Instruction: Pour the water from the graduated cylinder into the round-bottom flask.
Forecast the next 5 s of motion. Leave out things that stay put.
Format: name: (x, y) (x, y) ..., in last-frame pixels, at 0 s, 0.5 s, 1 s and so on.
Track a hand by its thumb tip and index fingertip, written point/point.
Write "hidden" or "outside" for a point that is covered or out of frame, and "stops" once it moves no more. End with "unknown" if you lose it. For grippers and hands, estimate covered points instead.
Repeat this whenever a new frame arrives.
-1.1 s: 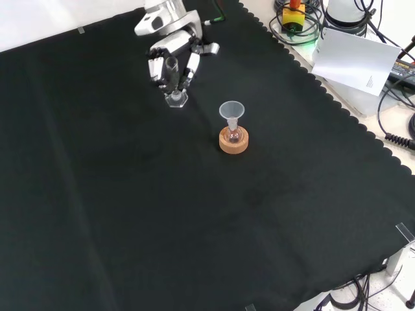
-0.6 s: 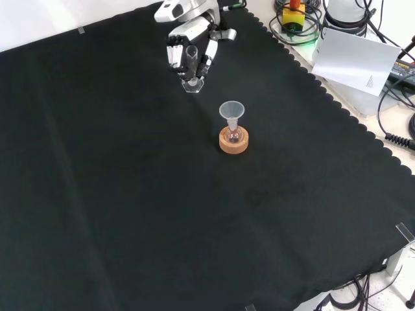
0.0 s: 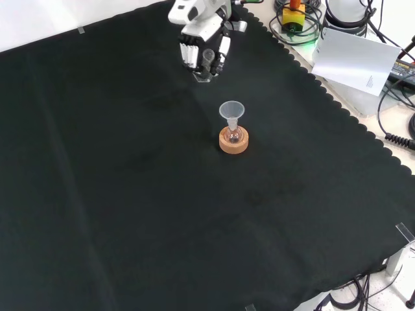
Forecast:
clear graduated cylinder: (206, 65) (217, 67) (220, 70) (222, 76) (223, 79) (223, 79) (223, 79) stops
five-fingered robot hand: (215, 72)/(200, 73) (226, 77)/(212, 79) (230, 80)/(216, 84) (231, 84)/(218, 90) (232, 86)/(219, 92) (232, 85)/(219, 92) (232, 84)/(219, 90) (232, 82)/(219, 89) (233, 80)/(219, 87) stops

